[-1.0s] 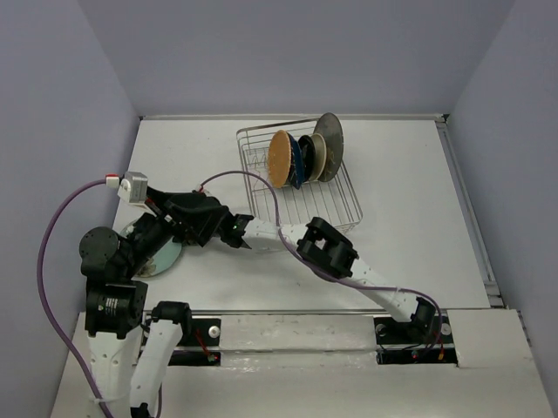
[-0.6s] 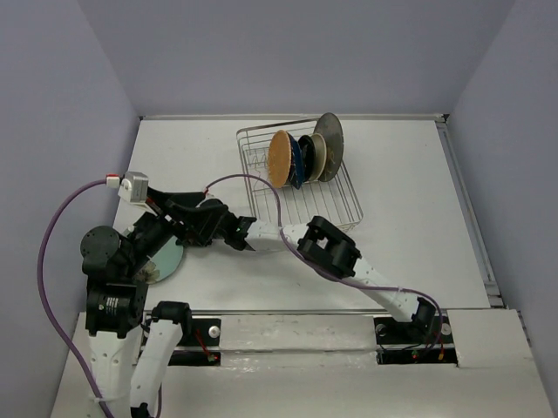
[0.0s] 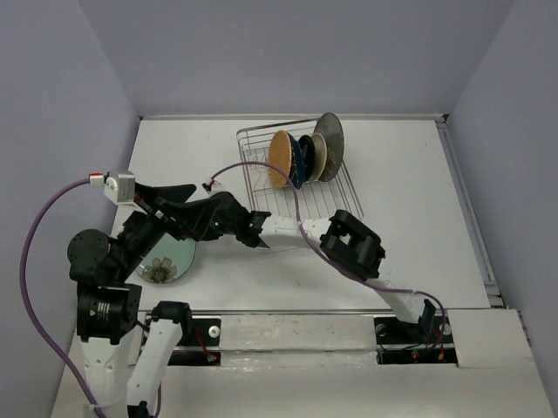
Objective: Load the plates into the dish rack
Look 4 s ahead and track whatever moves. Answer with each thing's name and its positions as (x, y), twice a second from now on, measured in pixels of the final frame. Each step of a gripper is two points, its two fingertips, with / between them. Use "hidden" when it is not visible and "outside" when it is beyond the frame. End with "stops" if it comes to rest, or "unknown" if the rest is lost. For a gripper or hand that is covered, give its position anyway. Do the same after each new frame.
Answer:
light green plate with flower: (163, 252) (198, 180) (282, 137) (274, 144) (270, 150) (266, 155) (262, 159) stops
robot's left gripper: (196, 184)/(219, 196) (199, 190)/(222, 202) (210, 209)/(233, 216) (211, 212)/(234, 219) (211, 212)/(234, 219) (209, 212)/(233, 219) (208, 211)/(232, 218) (213, 208)/(236, 215) (211, 200)/(234, 208)
robot's right gripper: (187, 234)/(187, 234) (228, 171)/(228, 171) (302, 132)/(302, 132) (291, 139)/(291, 139) (293, 128)/(293, 128) (279, 138)/(279, 138) (257, 147)/(282, 142) (318, 157)/(349, 154) (385, 192)/(407, 193)

